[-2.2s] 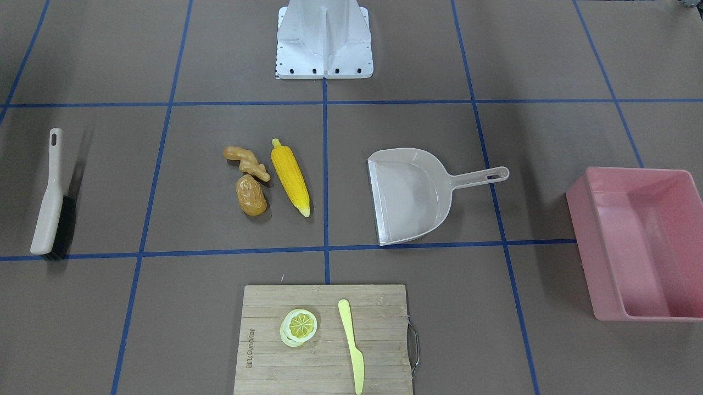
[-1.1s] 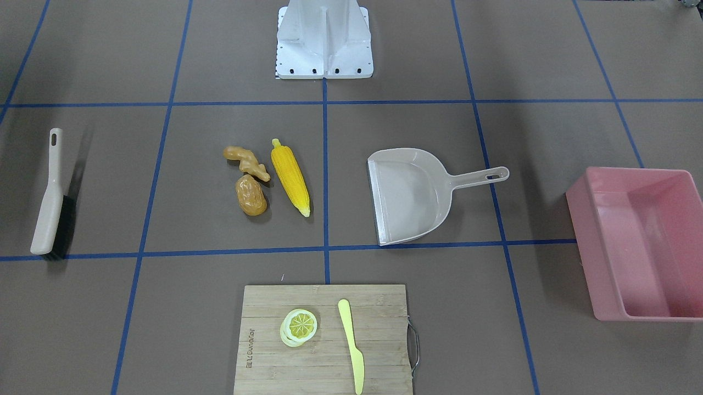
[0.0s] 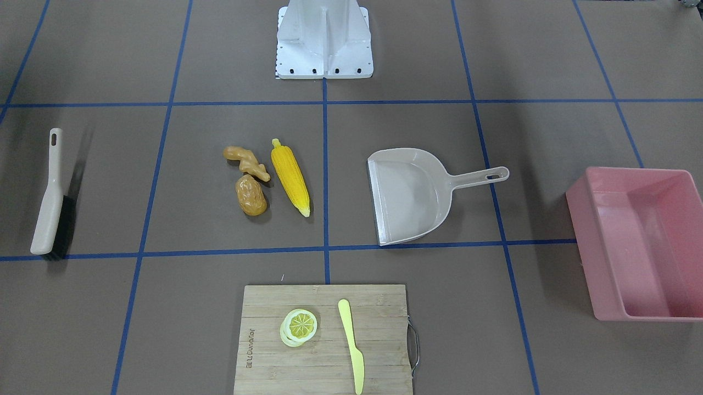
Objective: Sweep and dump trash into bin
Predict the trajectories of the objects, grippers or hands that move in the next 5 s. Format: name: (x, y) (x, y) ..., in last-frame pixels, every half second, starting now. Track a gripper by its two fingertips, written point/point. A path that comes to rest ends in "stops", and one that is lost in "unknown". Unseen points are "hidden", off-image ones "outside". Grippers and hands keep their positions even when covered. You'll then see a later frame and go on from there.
robot's left gripper: outside outside outside (693, 173)/(651, 168) (640, 191)/(594, 176) (611, 196)/(567, 170) (593, 185)/(553, 153) (536, 183)/(515, 146) (491, 184)/(481, 149) (476, 196)/(470, 162) (480, 197)/(474, 164)

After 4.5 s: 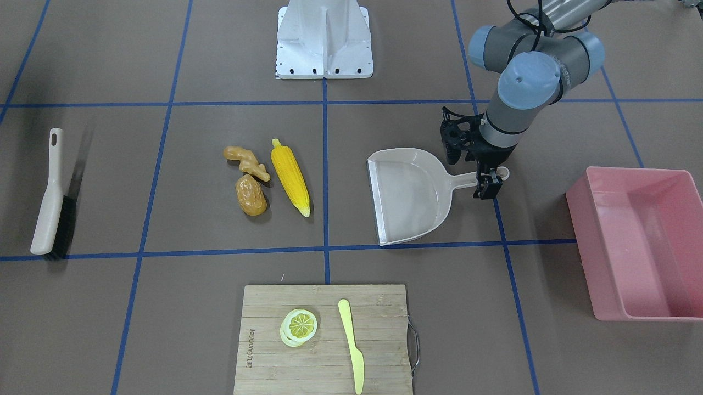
white dustpan: (420, 193) (420, 193) (420, 193) (419, 190) (423, 192) (410, 188) (386, 178) (362, 168) (360, 172) (361, 177) (361, 179)
robot's left gripper: (476, 196)/(470, 162) (481, 197)/(474, 163) (484, 196)/(477, 164) (479, 186)/(477, 174) (492, 186)/(488, 173) (471, 185)/(468, 172) (430, 170)/(429, 157) (418, 168)/(418, 156) (420, 169)/(420, 157) stops
robot's right gripper: outside outside outside (31, 124)/outside (52, 148)/(7, 150) (58, 160)/(14, 162) (62, 162)/(20, 164) (69, 162)/(28, 164) (74, 159)/(34, 161) (69, 160)/(49, 160) (68, 160)/(56, 161)

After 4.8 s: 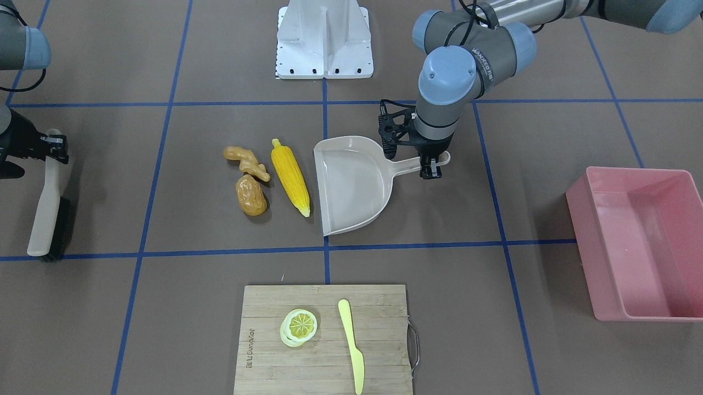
white hand brush with black bristles: (49, 205) (50, 197) (50, 189) (80, 178) (117, 167) (151, 157) (179, 151) (207, 146) (207, 146) (203, 148) (199, 150)
robot's right gripper: (67, 161)/(55, 161) (70, 152)/(58, 153) (69, 141)/(57, 142) (81, 129)/(69, 131) (121, 115)/(109, 117) (167, 110)/(156, 112) (197, 101)/(187, 103) (217, 101)/(207, 102) (221, 102)/(210, 104) (214, 104)/(204, 106) (206, 107)/(197, 109)

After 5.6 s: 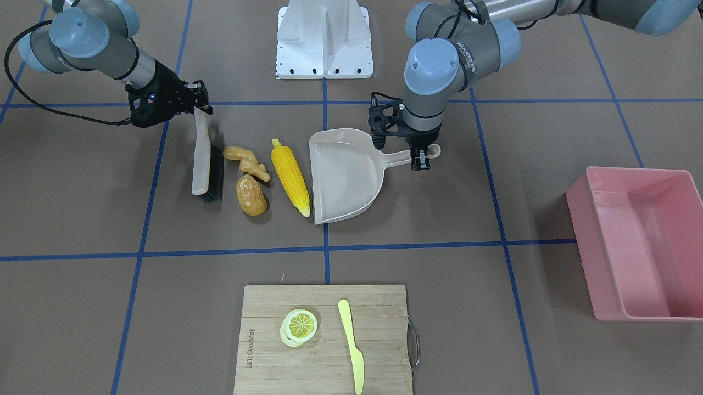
white hand brush with black bristles: (205, 156) (224, 159) (251, 156) (278, 153) (305, 150) (313, 143) (317, 135) (288, 146) (259, 157) (264, 147) (268, 137)
yellow corn cob: (291, 178) (291, 178) (307, 173) (326, 168) (344, 163) (350, 162) (354, 161) (346, 164) (338, 167) stops
tan ginger root: (247, 162) (252, 160) (275, 159) (299, 157) (323, 155) (329, 155) (332, 155) (321, 156) (311, 158) (308, 161) (306, 164)
brown potato: (252, 195) (252, 195) (273, 198) (296, 202) (320, 205) (324, 206) stops
robot's right gripper: (213, 114)/(204, 117) (232, 117)/(224, 119) (255, 124)/(247, 126) (283, 120)/(274, 122) (314, 111)/(305, 113) (335, 100)/(325, 102) (332, 94)/(322, 95) (309, 91)/(298, 92) (270, 112)/(259, 113) (259, 110)/(248, 112) (272, 94)/(262, 95)

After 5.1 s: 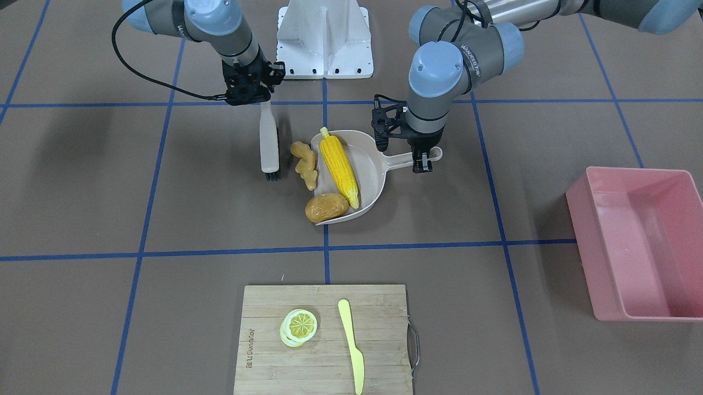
white hand brush with black bristles: (269, 135) (282, 137) (297, 140) (315, 143) (321, 146) (304, 154) (273, 166) (236, 176) (162, 178) (99, 183) (80, 198)
white dustpan: (358, 174) (358, 174) (358, 175) (360, 176) (361, 178) (359, 180) (356, 183) (352, 186) (348, 189) (347, 194) (355, 204)
yellow corn cob: (339, 168) (339, 168) (344, 167) (354, 166) (357, 167) (356, 170) (352, 173) (348, 176) (346, 179) (346, 184) (356, 192)
tan ginger root: (305, 165) (309, 165) (317, 166) (332, 169) (339, 171) (338, 174) (333, 177) (328, 179) (324, 182) (322, 186) (330, 193)
brown potato: (327, 207) (327, 207) (328, 208) (329, 209) (329, 211) (328, 213) (326, 216) (324, 219) (327, 220) (332, 224) (345, 233)
robot's left gripper: (417, 170)/(415, 158) (417, 170)/(415, 158) (417, 170)/(416, 158) (418, 171)/(417, 159) (420, 174)/(418, 162) (419, 176)/(417, 165) (415, 181)/(413, 169) (414, 183)/(412, 171) (413, 188)/(410, 177) (406, 188)/(403, 177) (405, 193)/(401, 182)
robot's right gripper: (274, 92)/(264, 94) (286, 93)/(276, 94) (302, 98)/(292, 100) (324, 101)/(314, 102) (334, 101)/(324, 101) (322, 103)/(311, 103) (301, 104)/(290, 104) (256, 124)/(244, 124) (179, 132)/(166, 134) (101, 128)/(89, 130) (79, 145)/(67, 146)

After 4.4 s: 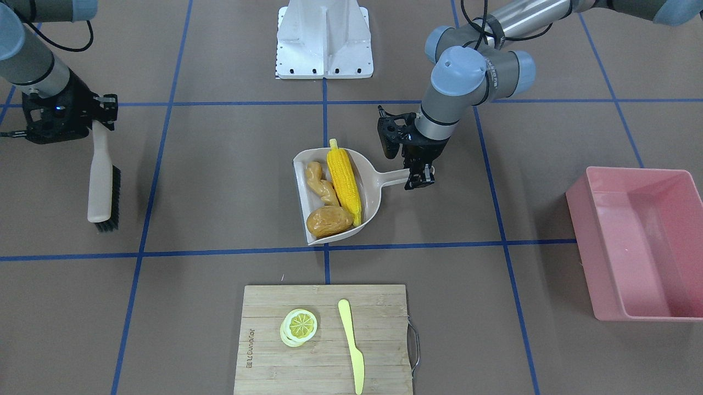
white hand brush with black bristles: (103, 180) (84, 195) (67, 208) (72, 207) (77, 205) (79, 205) (83, 201) (88, 196) stops
white dustpan: (345, 192) (353, 202) (365, 211) (427, 214) (490, 217) (551, 206) (607, 184) (652, 164) (688, 147) (697, 142) (698, 141)
yellow corn cob: (344, 182) (354, 190) (367, 197) (429, 195) (490, 193) (550, 178) (604, 156) (647, 136) (683, 116) (694, 110) (699, 108)
tan ginger root: (321, 184) (329, 192) (341, 199) (402, 200) (464, 201) (524, 188) (578, 167) (623, 149) (664, 134) (681, 132) (690, 133)
brown potato: (330, 222) (343, 231) (361, 241) (438, 249) (515, 258) (585, 245) (643, 218) (674, 202) hidden hidden hidden
robot's left gripper: (408, 188)/(405, 177) (404, 191)/(400, 180) (431, 200)/(425, 189) (483, 207)/(474, 194) (542, 194)/(531, 180) (610, 177)/(597, 163) (655, 153)/(641, 141) outside/(689, 121) outside outside outside
robot's right gripper: (114, 128)/(102, 130) (80, 140)/(67, 142) (88, 161)/(76, 162) (92, 160)/(81, 161) (98, 156)/(87, 157) (98, 157)/(87, 158) (98, 158)/(86, 159) (102, 158)/(65, 160) (41, 176)/outside outside outside

